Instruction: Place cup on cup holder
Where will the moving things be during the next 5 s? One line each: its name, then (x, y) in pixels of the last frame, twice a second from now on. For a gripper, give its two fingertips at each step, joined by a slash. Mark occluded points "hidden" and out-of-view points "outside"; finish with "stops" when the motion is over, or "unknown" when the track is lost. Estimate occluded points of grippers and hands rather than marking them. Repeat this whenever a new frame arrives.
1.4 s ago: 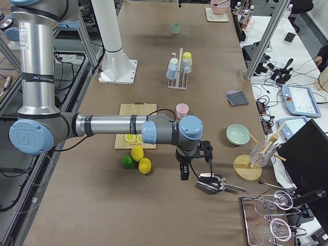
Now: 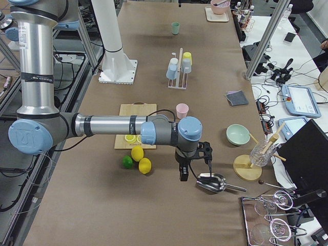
robot's left gripper: (181, 6)/(180, 10) (181, 5)/(181, 9) (181, 5)/(180, 9) (182, 4)/(182, 9) (189, 1)/(189, 7) (191, 5)/(191, 10) (193, 8)/(194, 13) (201, 3)/(203, 9) outside/(204, 5) (200, 1)/(203, 6) (198, 10)/(201, 14)
robot's right gripper: (181, 160)/(182, 178) (181, 159)/(182, 177) (182, 158)/(183, 176) (186, 154)/(188, 172) (187, 152)/(189, 169) (196, 136)/(199, 152) (210, 120)/(214, 134) (219, 103)/(223, 116) (209, 100)/(212, 111) (196, 103)/(199, 114) (192, 108)/(194, 119)

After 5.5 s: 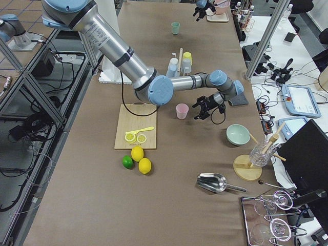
pink cup: (182, 111) (182, 111) (182, 111) (182, 111) (181, 111) (182, 110) (184, 107) (186, 104) (195, 94) (206, 82) (205, 73)
robot's left gripper: (194, 18)/(197, 23) (189, 19)/(191, 24) (188, 19)/(190, 24) (187, 22)/(189, 27) (185, 25)/(187, 30) (184, 26)/(186, 31) (182, 27)/(184, 32) (181, 27)/(183, 32) (180, 28)/(182, 33) stops
robot's right gripper: (192, 108)/(194, 119) (188, 107)/(190, 117) (186, 108)/(187, 119) (183, 108)/(184, 118) (180, 108)/(181, 118) (178, 109)/(179, 119) (177, 110)/(177, 118) (182, 105)/(182, 113) (192, 94)/(194, 102) (204, 85)/(208, 92) (206, 70)/(211, 77)

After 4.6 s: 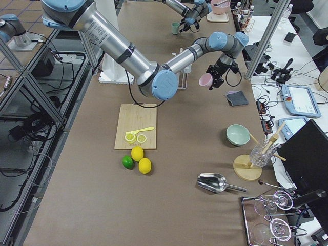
pink cup: (207, 81) (205, 72) (203, 63) (202, 57) (203, 53) (201, 53) (196, 54) (192, 56) (191, 58) (189, 61) (189, 63)
green cup: (175, 28) (175, 28) (175, 28) (175, 28) (175, 28) (175, 28) (177, 29) (179, 29) (188, 30) (196, 31) (203, 30)
robot's left gripper: (178, 28)/(180, 34) (178, 28)/(179, 34) (177, 28)/(178, 33) (175, 27)/(176, 33) (174, 28)/(175, 33) (173, 29)/(174, 33) (173, 29)/(174, 33) (178, 31)/(178, 34) (187, 31)/(187, 33) (196, 33)/(196, 35) (203, 33)/(202, 34)
robot's right gripper: (205, 83)/(209, 90) (206, 69)/(211, 75) (203, 62)/(209, 68) (203, 52)/(211, 57) (202, 47)/(210, 51) (202, 52)/(210, 57) (196, 49)/(204, 54) (190, 52)/(198, 57) (189, 56)/(197, 60) (188, 56)/(196, 61) (187, 58)/(195, 62)

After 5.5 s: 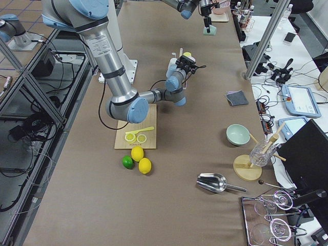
pink cup: (188, 63) (188, 64) hidden hidden hidden hidden hidden hidden (186, 72) stops
green cup: (210, 31) (207, 33) (201, 33) (196, 34) (191, 33) (185, 37) (179, 40) (177, 43) (175, 45) stops
robot's left gripper: (211, 34)/(209, 34) (210, 34)/(208, 33) (210, 28)/(208, 26) (199, 37)/(197, 34) (194, 36)/(191, 33) (191, 38)/(187, 36) (182, 44)/(178, 43) (176, 48)/(172, 47) (178, 49)/(174, 48) stops
robot's right gripper: (187, 58)/(195, 63) (187, 58)/(195, 63) (185, 57)/(195, 64) (187, 56)/(198, 63) (199, 50)/(210, 57) (212, 51)/(223, 58) (220, 59)/(230, 67) (223, 68)/(234, 74) (219, 71)/(230, 78) stops

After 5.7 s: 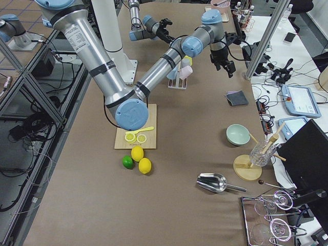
green cup: (177, 46) (177, 46) (178, 46) (177, 46) (176, 50) (174, 54) (173, 57) stops
robot's left gripper: (180, 48)/(176, 48) (182, 47)/(178, 47) (182, 48)/(178, 48) (181, 49)/(177, 49) (181, 49)/(177, 50) (181, 50)/(177, 51) (181, 48)/(177, 49) (183, 46)/(178, 47) (194, 39)/(190, 40) (206, 37)/(203, 40) (209, 37)/(207, 42)
robot's right gripper: (219, 71)/(231, 77) (218, 76)/(228, 84) (214, 90)/(223, 99) (215, 96)/(225, 106) (215, 101)/(225, 112) (200, 121)/(206, 135) (185, 135)/(188, 152) (180, 140)/(181, 158) (174, 147)/(173, 165) (171, 154)/(169, 172) (174, 155)/(173, 173)

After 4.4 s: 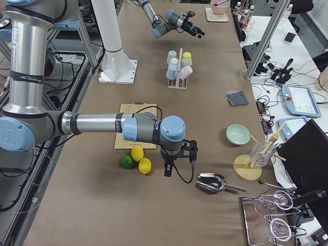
robot's left gripper: (205, 37)/(202, 39) (209, 37)/(207, 42) (208, 35)/(208, 41) (207, 28)/(207, 35) (209, 18)/(208, 25) (207, 8)/(206, 15) outside/(201, 6) outside outside outside outside
robot's right gripper: (170, 154)/(168, 172) (173, 155)/(172, 173) (175, 155)/(175, 173) (175, 155)/(175, 173) (175, 155)/(174, 173) stops

